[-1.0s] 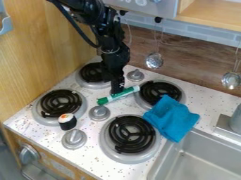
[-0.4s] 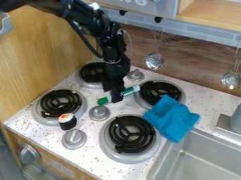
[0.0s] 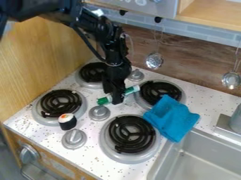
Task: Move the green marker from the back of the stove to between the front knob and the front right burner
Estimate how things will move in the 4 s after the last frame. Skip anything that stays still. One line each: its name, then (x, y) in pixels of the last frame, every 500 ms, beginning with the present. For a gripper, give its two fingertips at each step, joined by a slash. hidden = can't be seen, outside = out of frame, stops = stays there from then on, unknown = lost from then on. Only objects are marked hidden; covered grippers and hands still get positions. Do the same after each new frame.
green and white marker: (119, 95) (119, 95) (118, 93) (117, 90) (111, 94) (98, 105) (86, 115) (97, 121) (96, 129)
black robot gripper: (117, 103)/(108, 93) (117, 104)/(109, 95) (115, 101)/(111, 95) (115, 98)/(110, 93) (108, 103)/(103, 97) (95, 114)/(89, 108) (86, 123)/(77, 117) (97, 129)/(88, 122) (102, 132)/(87, 125)

